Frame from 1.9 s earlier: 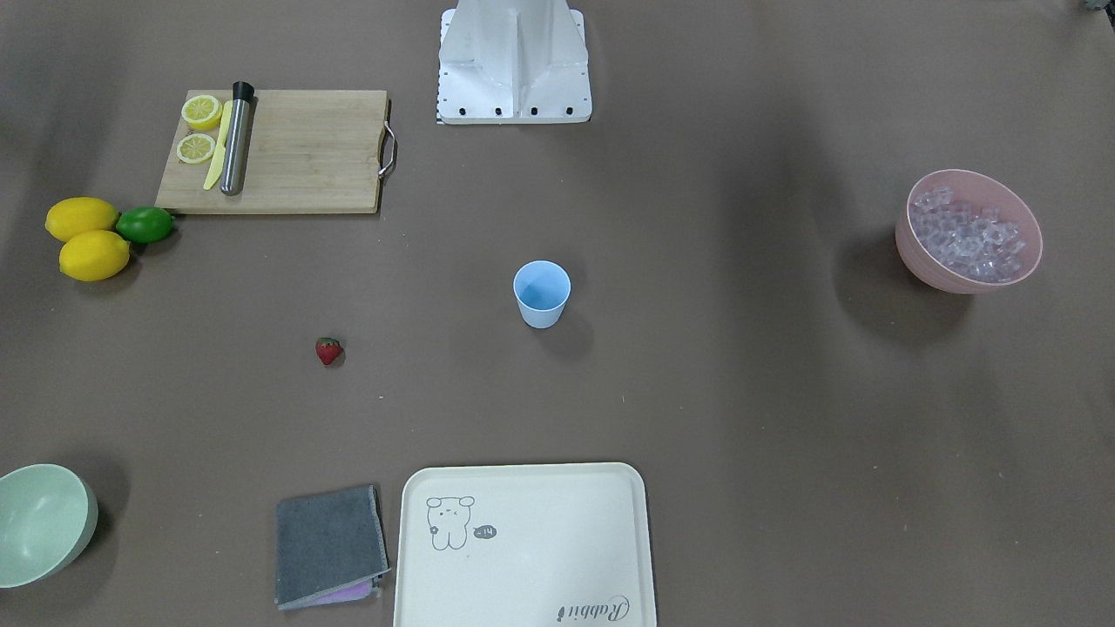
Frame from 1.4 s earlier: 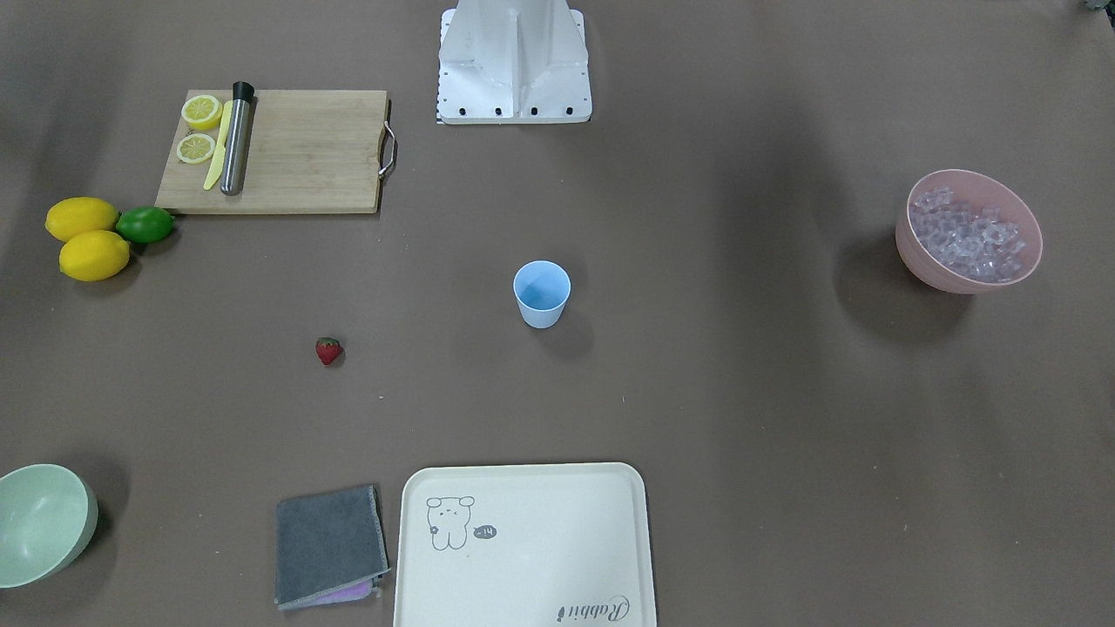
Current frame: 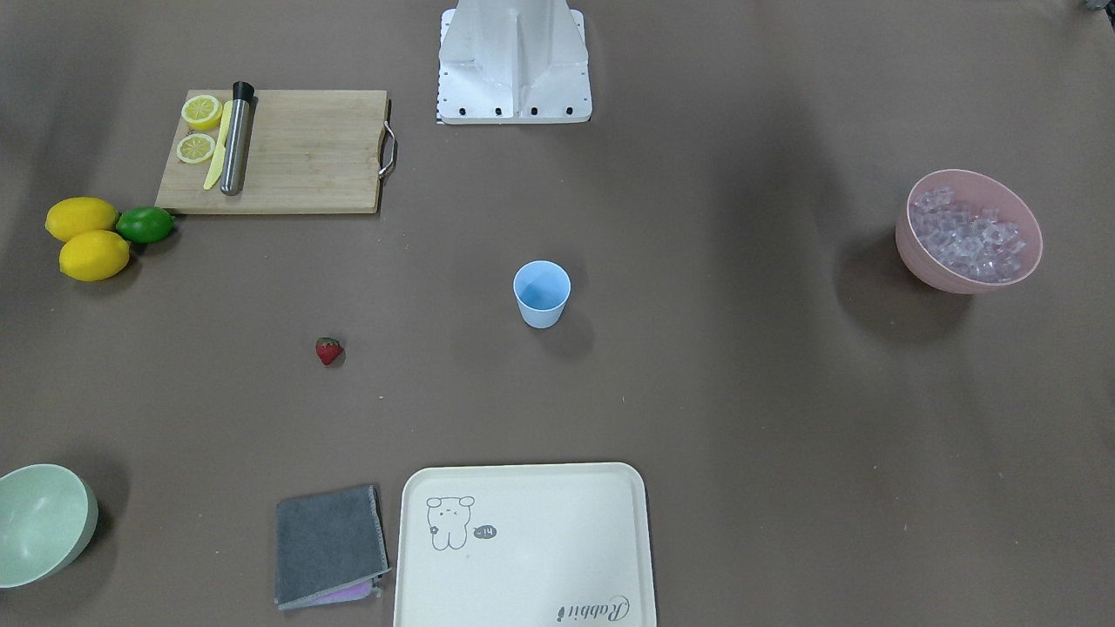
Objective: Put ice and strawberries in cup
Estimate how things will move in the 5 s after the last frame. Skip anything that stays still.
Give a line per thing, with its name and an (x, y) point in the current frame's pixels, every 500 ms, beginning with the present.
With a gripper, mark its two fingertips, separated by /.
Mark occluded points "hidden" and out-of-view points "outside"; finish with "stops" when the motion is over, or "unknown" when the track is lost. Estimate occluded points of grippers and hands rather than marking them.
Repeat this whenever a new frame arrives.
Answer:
robot's left gripper: outside outside outside/(1111, 188) (1087, 197)/(1038, 207) (1034, 204)/(986, 214) (1012, 200)/(966, 212) (987, 198)/(943, 210) (977, 201)/(932, 212) (969, 198)/(925, 207) (967, 200)/(924, 209) (961, 201)/(918, 209)

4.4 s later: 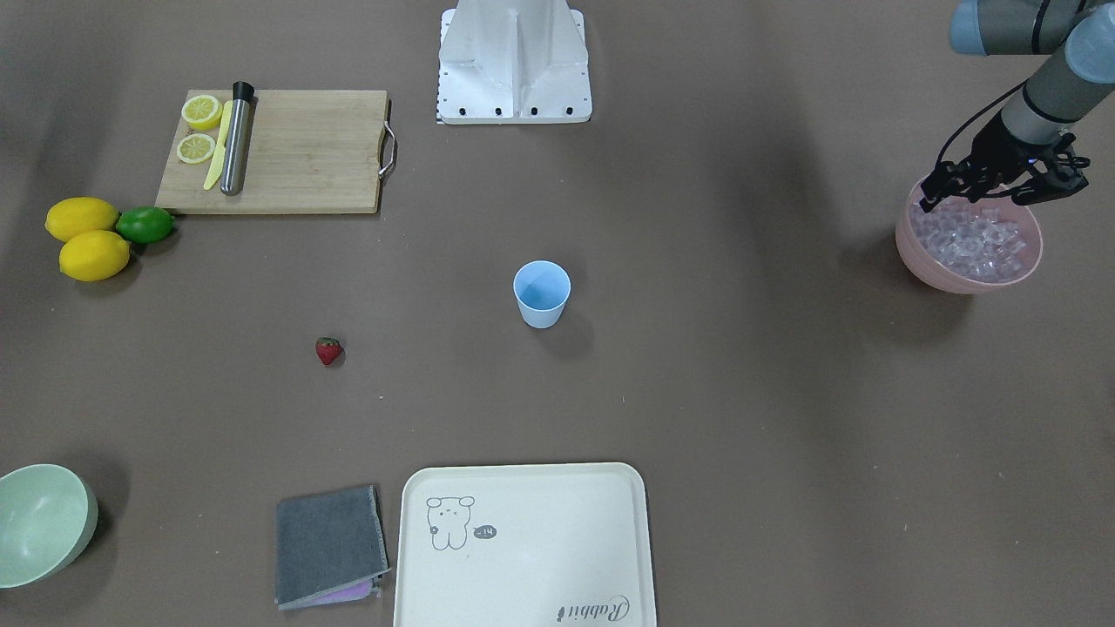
clear ice cube: (925, 212) (925, 212) (925, 212) (926, 211) (926, 210) (927, 208) (934, 207) (952, 212) (874, 227) (746, 247) (618, 267)
robot's left gripper: (968, 200)/(924, 208) (962, 201)/(920, 209) (957, 203)/(916, 210) (954, 204)/(914, 210) (948, 204)/(913, 209) (940, 205)/(914, 209) (943, 200)/(918, 202) (968, 205)/(940, 205) (940, 244)/(908, 244) (794, 260)/(759, 260) (639, 268)/(604, 268)

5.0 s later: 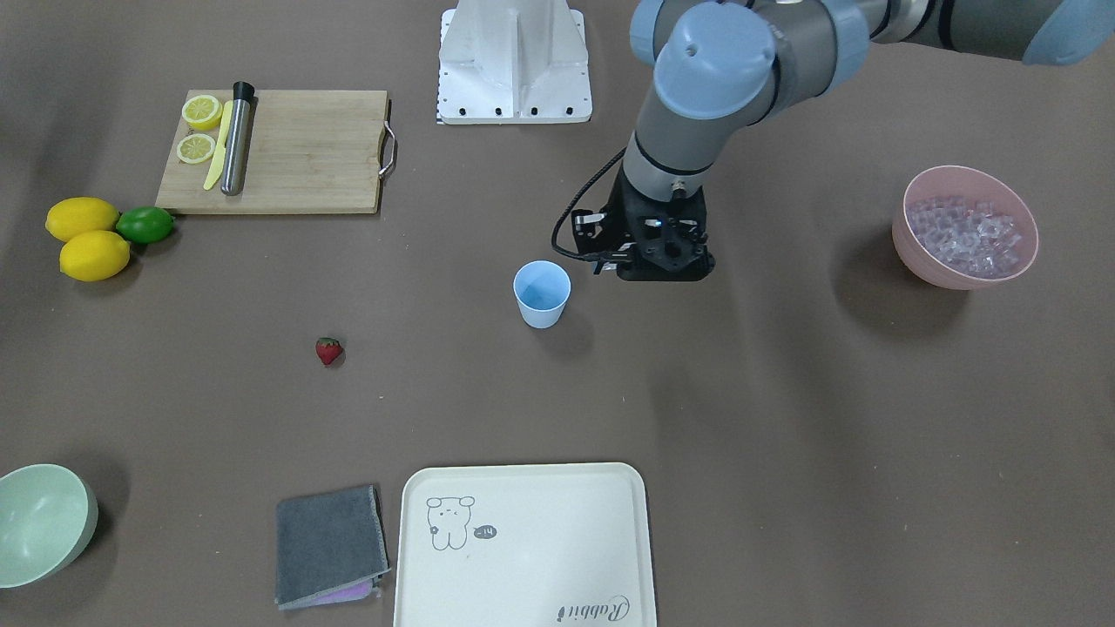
clear ice cube: (610, 268) hidden hidden hidden (540, 294) stops
robot's left gripper: (632, 270)/(598, 269) (567, 288)/(533, 287) (567, 287)/(525, 286) (614, 277)/(548, 272) (758, 266)/(690, 262) (906, 255)/(838, 245) (1008, 226)/(944, 226) (1029, 209)/(985, 233) (1042, 217)/(1009, 245) (1032, 220)/(1012, 246) (1016, 220)/(1002, 248)

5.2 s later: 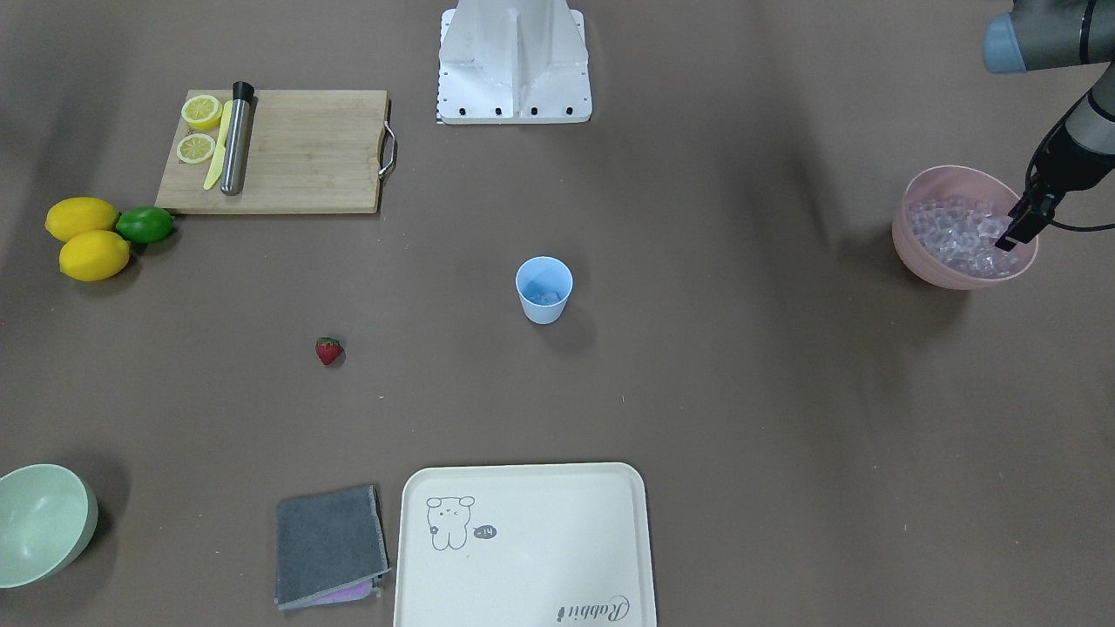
clear ice cube: (988, 233) (988, 233) (988, 233) (987, 230) (943, 230) (851, 239) (759, 247) (645, 253) (566, 264) (552, 284) (548, 288)
robot's left gripper: (1014, 219)/(1001, 247) (997, 213)/(988, 242) (994, 215)/(985, 241) (991, 223)/(988, 232) (985, 211)/(982, 220) (928, 200)/(923, 207) (789, 239)/(779, 245) (630, 250)/(618, 254) (563, 256)/(549, 259) (561, 267)/(541, 271) (603, 263)/(544, 273)
robot's right gripper: outside outside outside outside outside outside outside outside outside outside (140, 254)/(67, 275)

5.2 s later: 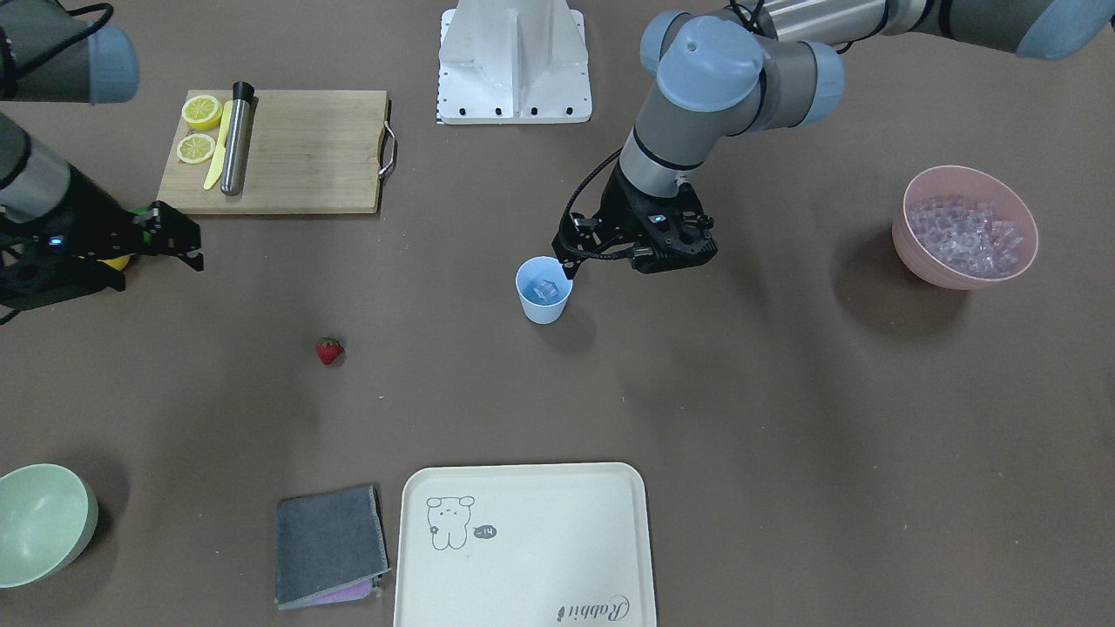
red strawberry: (329, 350) (329, 350) (329, 350) (329, 350) (329, 350) (344, 342) (390, 323) (455, 299) (519, 275) (547, 280) (547, 301)
robot's left gripper: (627, 265)/(568, 275) (712, 280)/(651, 284) (742, 275)/(680, 278) (743, 273)/(682, 278) (745, 272)/(683, 277) (750, 274)/(688, 279) (831, 290)/(761, 290) (892, 305)/(818, 304) (898, 307)/(824, 306) (899, 308)/(825, 308) (941, 310)/(864, 309)
robot's right gripper: (196, 264)/(123, 282) (316, 301)/(253, 312) (351, 334)/(290, 342) (355, 346)/(301, 353) (350, 348)/(312, 352) (351, 346)/(329, 349) (407, 309)/(384, 312) (520, 256)/(497, 256) (559, 261)/(537, 261) (564, 274)/(532, 273) (522, 270)/(453, 270)

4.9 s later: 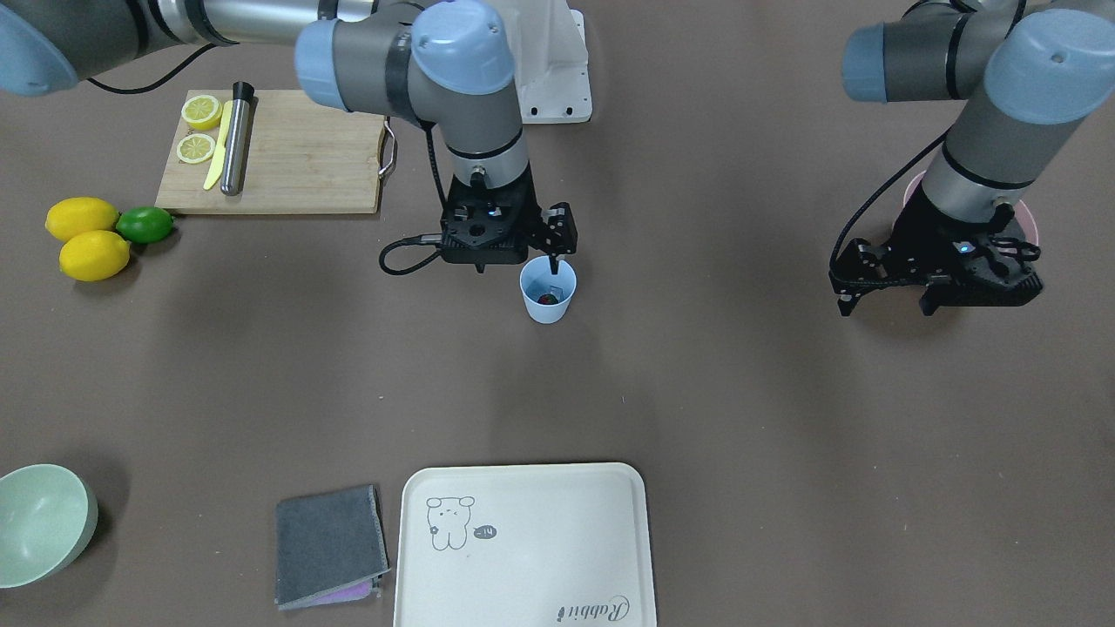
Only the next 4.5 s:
robot's left gripper: (922, 310)/(846, 310) (1090, 302)/(1000, 295) outside outside outside outside outside outside outside outside
robot's right gripper: (552, 272)/(485, 271) (296, 280)/(218, 290) outside outside outside outside outside outside outside outside

